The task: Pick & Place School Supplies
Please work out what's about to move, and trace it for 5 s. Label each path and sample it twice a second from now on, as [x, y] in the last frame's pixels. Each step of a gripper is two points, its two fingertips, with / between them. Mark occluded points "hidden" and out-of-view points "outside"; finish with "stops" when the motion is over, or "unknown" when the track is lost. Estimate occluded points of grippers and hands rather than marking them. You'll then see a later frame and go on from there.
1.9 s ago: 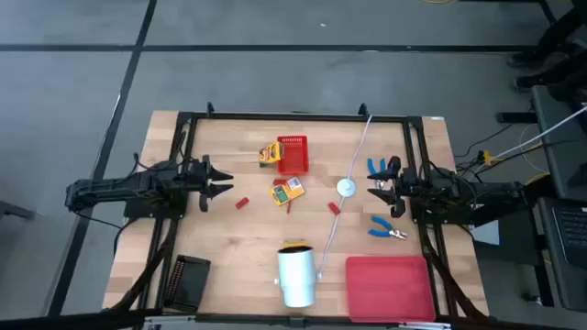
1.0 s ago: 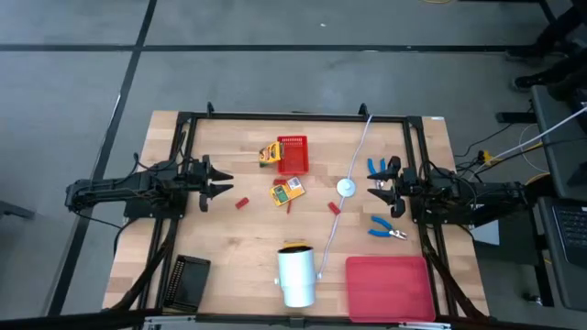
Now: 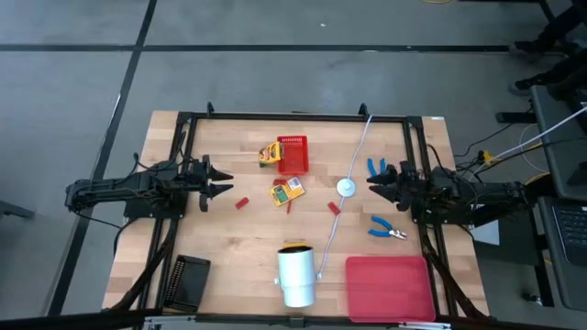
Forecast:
robot's left gripper: [234, 179]/[234, 186] [234, 179]/[234, 186] [231, 169]/[231, 174] [201, 146]/[195, 151] [208, 130]/[209, 137] [214, 149]/[218, 158] [246, 168]/[252, 177] [251, 177]/[255, 187] [250, 168]/[257, 178] [247, 156]/[255, 164] [261, 160]/[270, 169]
robot's right gripper: [368, 188]/[366, 183] [374, 198]/[368, 198] [396, 152]/[387, 151] [402, 134]/[396, 127] [378, 145]/[380, 140] [376, 158]/[383, 155] [370, 153]/[377, 149] [370, 151]/[376, 146] [369, 149]/[375, 145] stops

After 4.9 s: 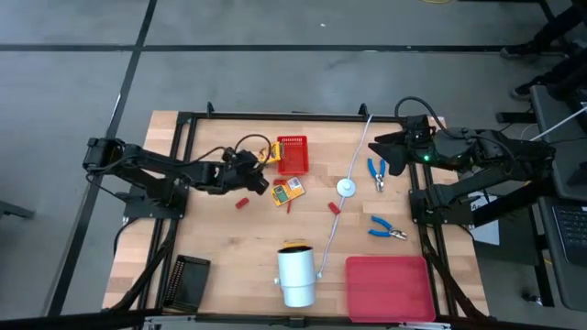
yellow crayon box: [271, 154] [271, 154] [271, 154] [271, 154] [271, 154] [271, 153] [269, 148] [275, 148] [259, 176] [234, 225] [221, 247]
robot's left gripper: [258, 158]/[266, 167] [259, 157]/[268, 164] [254, 145]/[261, 155] [264, 156]/[269, 167] [264, 157]/[271, 167] [261, 156]/[269, 163] [261, 154]/[267, 158] [272, 156]/[272, 156] [253, 178]/[253, 178] [220, 234]/[220, 234] [182, 260]/[182, 260]
robot's right gripper: [368, 145]/[374, 139] [368, 147]/[373, 141] [369, 144]/[375, 139] [369, 144]/[375, 138] [368, 148]/[373, 143] [368, 151]/[373, 146] [368, 155]/[372, 149] [368, 155]/[372, 149] [362, 159]/[366, 152] [355, 161]/[359, 155] [346, 165]/[350, 159]

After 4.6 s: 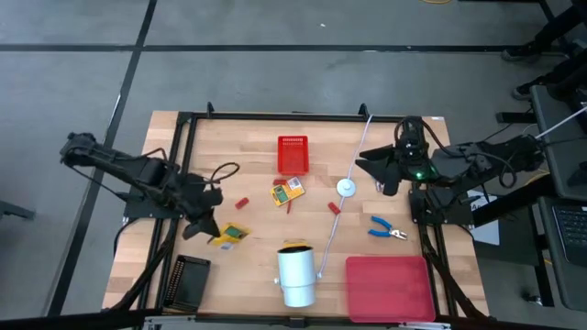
yellow crayon box: [229, 236] [218, 249] [208, 263] [199, 275] [197, 277] [194, 270] stops
robot's left gripper: [218, 237]/[218, 237] [176, 263]/[176, 263] [180, 272]/[180, 272] [194, 268]/[194, 268] [190, 271]/[187, 277] [193, 244]/[192, 255] [213, 217]/[215, 227] [222, 198]/[225, 205] [233, 192]/[235, 203] [252, 222]/[253, 233] [270, 233]/[270, 244]
robot's right gripper: [355, 161]/[359, 155] [343, 167]/[347, 161] [336, 170]/[341, 164] [336, 168]/[341, 163] [336, 170]/[340, 165] [329, 177]/[333, 171] [324, 183]/[329, 177] [322, 212]/[329, 212] [313, 206]/[321, 206] [316, 200]/[323, 200] [316, 199]/[323, 200]

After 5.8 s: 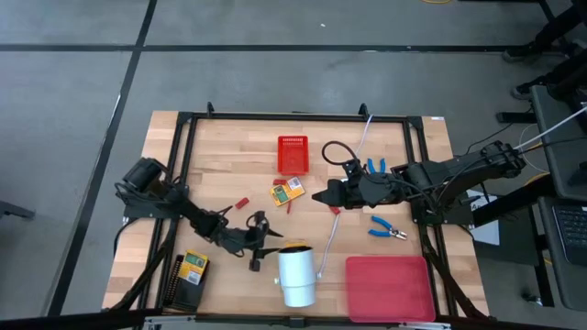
yellow crayon box: [294, 247] [294, 245] [290, 225] [274, 198] [224, 218] [208, 237] [201, 253] [197, 263] [191, 271] [188, 275] [189, 279]
robot's left gripper: [284, 237]/[283, 248] [290, 238]/[289, 248] [290, 228]/[290, 229] [272, 198]/[273, 200] [214, 219]/[213, 220] [193, 237]/[192, 238] [191, 256]/[191, 257] [192, 266]/[193, 267] [184, 275]/[184, 277] [185, 272]/[186, 276] [184, 266]/[185, 270]
robot's right gripper: [312, 196]/[319, 197] [313, 196]/[320, 196] [315, 193]/[321, 194] [313, 189]/[318, 188] [311, 187]/[316, 184] stops

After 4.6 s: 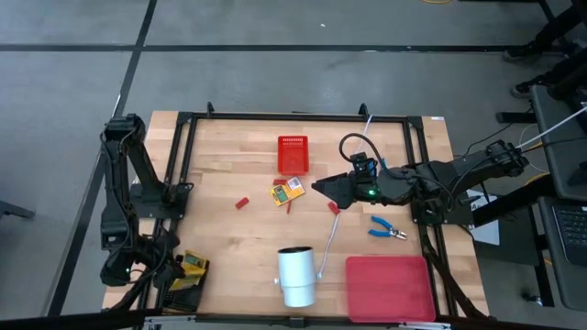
robot's left gripper: [184, 271]/[185, 276] [183, 265]/[184, 269] [201, 230]/[201, 235] [209, 187]/[210, 194] [241, 179]/[244, 185] [235, 185]/[238, 191] [251, 194]/[255, 198] [257, 191]/[261, 192] [264, 190]/[268, 191] [271, 190]/[274, 193] [269, 194]/[272, 197]
robot's right gripper: [312, 184]/[316, 182] [312, 184]/[317, 181] [312, 181]/[315, 178] [310, 189]/[315, 186] [314, 195]/[321, 192] stops

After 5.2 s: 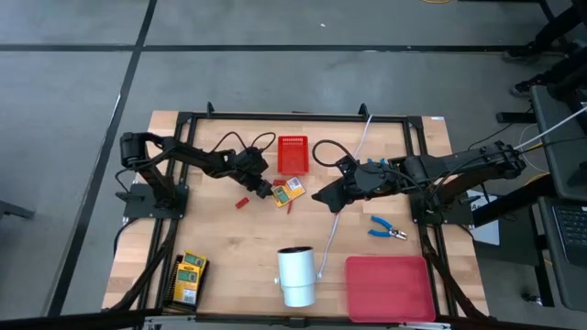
yellow crayon box: [288, 192] [288, 192] [291, 193] [284, 195] [278, 197] stops
robot's left gripper: [269, 194]/[271, 196] [270, 194]/[270, 194] [274, 197]/[274, 197] [280, 193]/[280, 193] [274, 187]/[274, 187] [259, 195]/[260, 195] [256, 193]/[261, 193] [257, 189]/[262, 189] [261, 187]/[266, 187] [259, 186]/[265, 186] [265, 185]/[270, 185]

